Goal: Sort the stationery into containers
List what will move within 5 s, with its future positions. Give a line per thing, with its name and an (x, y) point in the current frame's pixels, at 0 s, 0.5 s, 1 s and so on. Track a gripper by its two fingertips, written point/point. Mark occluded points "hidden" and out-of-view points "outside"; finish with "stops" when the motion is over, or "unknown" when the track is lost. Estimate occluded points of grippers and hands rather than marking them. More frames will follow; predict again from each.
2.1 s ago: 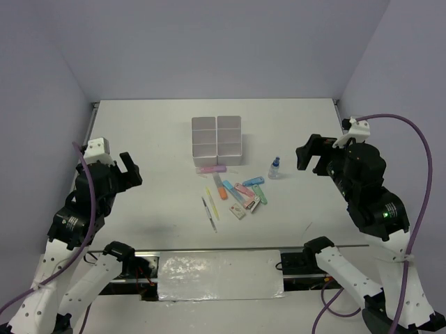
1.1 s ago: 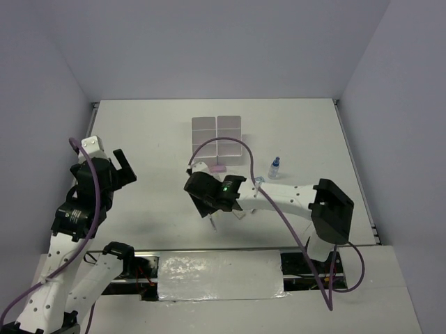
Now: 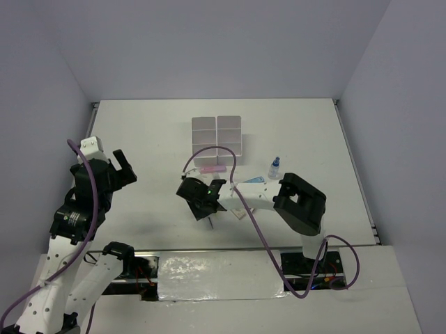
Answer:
blue and white pen: (208, 214) (206, 212) (205, 210) (207, 204) (237, 189) (264, 182) (266, 184) (265, 186) (267, 187) (262, 188) (260, 188)
robot's left gripper: (102, 174)/(129, 165) (103, 174)/(130, 165) (103, 174)/(130, 165) (108, 176)/(134, 167) (149, 182)/(169, 174) (182, 175)/(199, 173) (198, 171)/(216, 184) (212, 178)/(217, 190) (211, 176)/(213, 183) (207, 180)/(208, 184) (206, 183)/(208, 187)
robot's right gripper: (199, 214)/(207, 210) (201, 214)/(209, 210) (201, 214)/(207, 211) (204, 217)/(204, 217) (248, 182)/(248, 182) (269, 185)/(269, 185) (268, 186)/(268, 186) (266, 189)/(266, 189) (267, 190)/(267, 190) (263, 191)/(263, 191) (262, 191)/(262, 191)

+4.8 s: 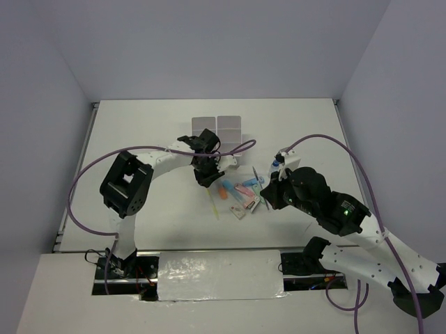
blue and white pen: (261, 188) (260, 189) (258, 190) (256, 190) (253, 191) (252, 191) (254, 192) (256, 190) (259, 188) (257, 182) (223, 188)
robot's left gripper: (207, 182)/(208, 186) (206, 182)/(207, 186) (205, 178)/(206, 183) (205, 175)/(206, 181) (204, 173)/(206, 179) (202, 173)/(204, 179) (204, 174)/(205, 178) (204, 175)/(205, 177) (200, 172)/(201, 174) (190, 136)/(192, 137) (184, 152)/(185, 152)
robot's right gripper: (262, 191)/(262, 191) (261, 192)/(261, 192) (260, 192)/(260, 192) (257, 193)/(257, 193) (255, 193)/(255, 193) (254, 194)/(254, 194) (255, 194)/(255, 194) (257, 193)/(257, 193) (259, 191)/(259, 191) (257, 182)/(257, 182) (220, 194)/(220, 194)

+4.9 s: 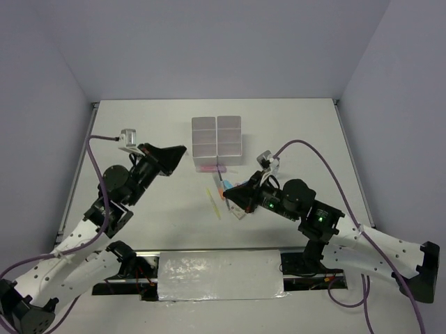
blue and white pen: (224, 188) (214, 190) (204, 193) (203, 193) (205, 192) (204, 190) (203, 189) (204, 186) (204, 184) (203, 181) (205, 185)
clear pen cap: (187, 152) (187, 158) (188, 165) (191, 165) (193, 165) (193, 166) (193, 164) (194, 164) (194, 163) (193, 158) (198, 164)
robot's left gripper: (182, 146)/(183, 146) (183, 154)/(183, 155) (184, 158)/(185, 159) (188, 159)/(188, 160) (188, 159)/(189, 160) (189, 159)/(190, 160) (190, 159)/(190, 160) (191, 159)/(191, 160) (193, 158)/(194, 159) (196, 157)/(198, 161) (204, 165)/(204, 165)
robot's right gripper: (224, 191)/(224, 191) (208, 203)/(208, 203) (204, 195)/(204, 195) (204, 195)/(204, 195) (206, 193)/(206, 193) (205, 192)/(205, 192) (203, 191)/(203, 191) (204, 186)/(204, 186) (205, 184)/(205, 184) (203, 181)/(203, 181) (199, 185)/(202, 182)

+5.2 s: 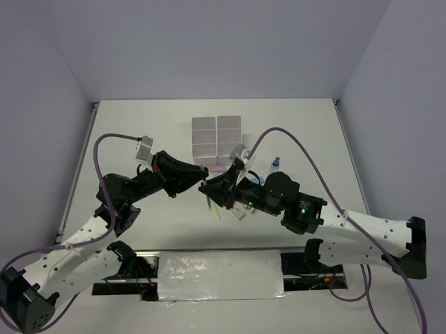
blue and white pen: (206, 188) (206, 188) (206, 187) (205, 181) (199, 171) (196, 166) (199, 141) (205, 115) (206, 110) (206, 110) hidden
clear pen cap: (201, 168) (201, 168) (201, 167) (196, 162) (190, 155) hidden (203, 123) (206, 104) (207, 99) (207, 99) hidden
robot's left gripper: (207, 171)/(207, 172) (205, 158)/(208, 175) (207, 158)/(208, 162) (205, 160)/(205, 160) (197, 149)/(197, 149) (202, 148)/(202, 148) (151, 130)/(174, 129) (126, 172)/(152, 174) (128, 181)/(154, 185) stops
robot's right gripper: (199, 186)/(200, 183) (198, 186)/(199, 185) (199, 186)/(200, 185) (200, 180)/(201, 179) (192, 170)/(192, 169) (190, 169)/(190, 168) (194, 136)/(195, 135) (202, 115)/(203, 114) (205, 104)/(206, 103) (202, 111)/(204, 110) (196, 118)/(210, 111)

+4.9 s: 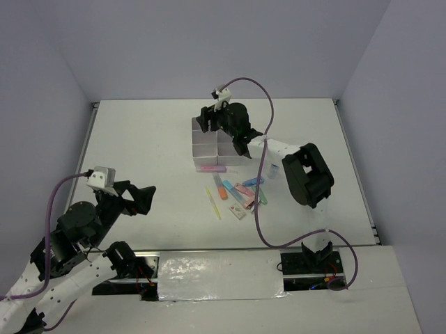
robot's left gripper: (130, 181)/(154, 186) (132, 181)/(157, 185) (151, 187)/(175, 184) (151, 193)/(174, 183) (143, 192)/(167, 187) (149, 194)/(172, 195) (148, 192)/(172, 194) (152, 193)/(174, 197) stops
robot's right gripper: (196, 118)/(209, 111) (206, 106)/(225, 100) (236, 166)/(247, 162) (214, 198)/(223, 193) (223, 180)/(235, 178) (235, 161)/(241, 164) (236, 165)/(239, 169) (236, 166)/(239, 170) (235, 168)/(239, 172) stops

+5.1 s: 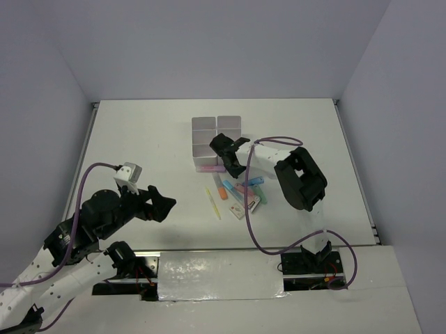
clear pen cap: hidden hidden hidden hidden hidden hidden hidden (261, 161) (261, 161) (252, 160) (242, 155)
robot's left gripper: (154, 193)/(175, 200) (153, 193)/(174, 199) (152, 193)/(173, 199) (152, 193)/(173, 199) (151, 193)/(173, 197) (174, 207)/(196, 204) (199, 204)/(218, 197) (200, 203)/(215, 198) (209, 202)/(210, 202) (204, 208)/(204, 208) (221, 201)/(221, 201)
robot's right gripper: (234, 170)/(236, 173) (234, 171)/(237, 174) (238, 175)/(240, 177) (239, 177)/(240, 177) (239, 176)/(240, 177) (249, 155)/(250, 155) (259, 165)/(260, 165) (262, 163)/(263, 163) (264, 163)/(265, 164) (254, 163)/(254, 163) (242, 154)/(243, 154)

